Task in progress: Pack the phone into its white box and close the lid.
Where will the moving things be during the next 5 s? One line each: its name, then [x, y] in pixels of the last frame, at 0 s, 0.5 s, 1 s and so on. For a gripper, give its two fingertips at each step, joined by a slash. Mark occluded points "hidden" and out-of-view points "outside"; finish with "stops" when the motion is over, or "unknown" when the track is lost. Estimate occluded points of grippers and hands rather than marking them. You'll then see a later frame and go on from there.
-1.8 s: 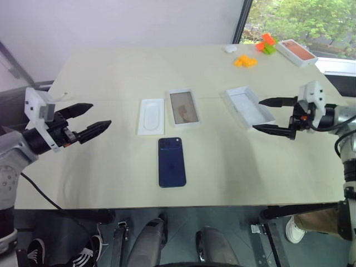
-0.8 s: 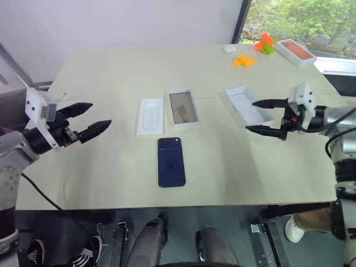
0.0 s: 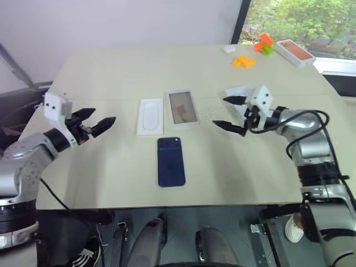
white molded insert tray: [151, 117] [151, 117] [151, 117] [152, 117] [154, 116] [155, 113] [159, 93] [172, 86] [179, 94] [185, 102] [186, 106]
left gripper: [96, 109]/[116, 117] [107, 113]/[127, 113] [133, 126]/[148, 121] [139, 130]/[149, 122] [145, 133]/[150, 126] [146, 130]/[149, 126] [150, 111]/[152, 107] [164, 104]/[165, 100] [173, 111]/[172, 107] [182, 118]/[179, 113] [182, 119]/[185, 110]
right gripper: [222, 100]/[212, 121] [207, 103]/[199, 127] [210, 107]/[201, 131] [209, 107]/[201, 131] [208, 108]/[200, 132] [207, 107]/[199, 132] [211, 106]/[202, 130] [215, 106]/[206, 129] [216, 105]/[206, 128] stops

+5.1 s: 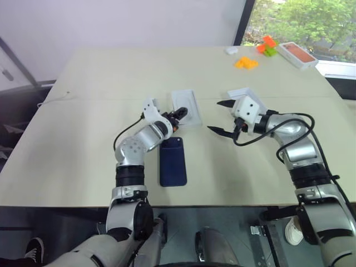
left gripper: [181, 119]/[187, 109] [177, 114]/[184, 105] [176, 115]/[180, 109] [176, 119]/[180, 115] [152, 107]/[160, 105] [132, 111]/[148, 116] [126, 131]/[141, 136] [138, 156]/[148, 154] [151, 160]/[160, 156] [162, 159]/[174, 152] [163, 158]/[174, 151]
right gripper: [216, 103]/[207, 126] [216, 102]/[206, 126] [215, 100]/[205, 124] [216, 99]/[206, 123] [215, 99]/[204, 121] [208, 100]/[198, 123] [203, 110]/[195, 135] [194, 144]/[191, 149] [191, 155]/[189, 155] [190, 158]/[187, 159] [187, 156]/[185, 157]

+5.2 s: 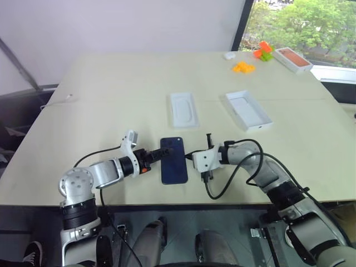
dark blue phone: [174, 160] [173, 159] [172, 158] [171, 158] [171, 158] [171, 157] [170, 154] [169, 159] [171, 156] [157, 143] [140, 125]
left gripper: [163, 157]/[174, 150] [164, 156]/[175, 148] [165, 155]/[176, 147] [164, 155]/[175, 148] [164, 155]/[176, 146] [165, 154]/[176, 145] [166, 148]/[177, 137] [174, 156]/[186, 150] [173, 159]/[177, 155] [160, 146]/[164, 143] [144, 130]/[147, 126]
right gripper: [186, 155]/[184, 156] [186, 154]/[184, 156] [185, 154]/[183, 155] [184, 153]/[182, 154] [184, 153]/[182, 154] [184, 153]/[182, 154] [185, 153]/[182, 154] [182, 154]/[180, 155] [182, 154]/[180, 155] [183, 142]/[179, 147] [185, 127]/[177, 138]

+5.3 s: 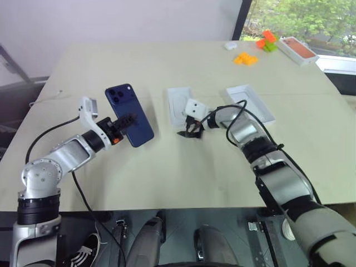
white molded insert tray: [182, 106] [183, 110] [187, 116] [197, 136] [193, 143] [196, 145] [196, 145] [196, 145] [196, 145] [189, 145] [187, 145]
white box base with brown interior: [182, 107] [183, 111] [187, 117] [197, 137] [193, 144] [196, 146] [196, 146] [196, 146] [196, 146] [189, 146] [187, 146]
dark blue phone: [129, 115] [131, 113] [131, 110] [131, 112] [140, 113] [165, 123] [185, 140] [192, 143] [194, 145] [188, 144] [186, 144]
left gripper: [134, 121]/[137, 116] [136, 119]/[139, 114] [136, 116]/[139, 111] [136, 118]/[138, 113] [144, 119]/[147, 114] [168, 127]/[171, 123] [186, 143]/[189, 140] [192, 146]/[196, 143] [194, 147]/[197, 144] [188, 145]/[199, 140] [186, 145]/[197, 141]
right gripper: [185, 118]/[176, 133] [186, 123]/[180, 134] [189, 131]/[188, 138] [196, 152]/[194, 160] [192, 155]/[190, 169] [207, 135]/[204, 157] [214, 127]/[210, 152] [216, 124]/[212, 151] [215, 123]/[210, 150] [213, 124]/[209, 150] [212, 124]/[207, 150]

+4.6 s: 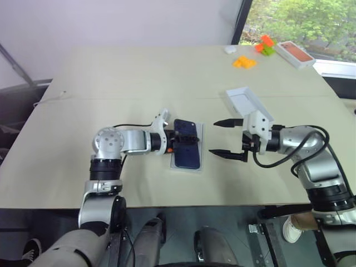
white box base with brown interior: [187, 146] [186, 146] [185, 146] [185, 146] [185, 146] [185, 146] [185, 146] [185, 146] [185, 146] [189, 146] [199, 146]
dark blue phone: [187, 144] [185, 144] [185, 144] [185, 145] [185, 145] [185, 145] [185, 146] [185, 146] [185, 146] [189, 145] [199, 145]
left gripper: [187, 145]/[200, 140] [185, 145]/[196, 141] [179, 140]/[190, 136] [166, 133]/[173, 130] [173, 128]/[178, 125] [179, 123]/[182, 120] [180, 125]/[184, 121] [184, 128]/[187, 125] [174, 145]/[177, 142] [168, 143]/[171, 141] [183, 145]/[185, 144]
right gripper: [213, 124]/[209, 150] [211, 124]/[207, 150] [211, 124]/[207, 150] [210, 117]/[203, 142] [202, 119]/[198, 133] [194, 120]/[192, 123] [192, 125]/[190, 128] [189, 134]/[187, 136] [198, 141]/[196, 143] [212, 137]/[210, 138] [216, 141]/[214, 142]

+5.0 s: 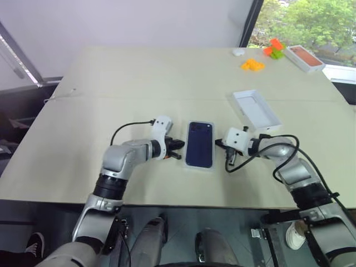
white box base with brown interior: [199, 146] [226, 144] [234, 145] [234, 143] [232, 142] [230, 142] [228, 143] stops
dark blue phone: [199, 145] [226, 143] [234, 144] [234, 142] [232, 141] [230, 141] [228, 142] stops
white box lid: [256, 110] [256, 110] [256, 110] [256, 110] [254, 109] [252, 108] [251, 108] [250, 108] [250, 107] [250, 105] [249, 102]
left gripper: [183, 145]/[185, 144] [208, 145]/[210, 144] [216, 146]/[219, 145] [216, 143]/[218, 142] [215, 140]/[217, 138] [214, 136]/[217, 135] [208, 125]/[217, 128] [201, 115]/[215, 122] [165, 114]/[177, 127] [158, 117]/[170, 135] [154, 120]/[165, 141]
right gripper: [216, 141]/[214, 142] [240, 137]/[239, 139] [249, 137]/[247, 139] [248, 133]/[246, 135] [248, 137]/[246, 139] [248, 138]/[246, 140] [249, 126]/[246, 134] [249, 115]/[244, 126] [237, 111]/[232, 113] [242, 112]/[238, 114] [245, 112]/[243, 115]

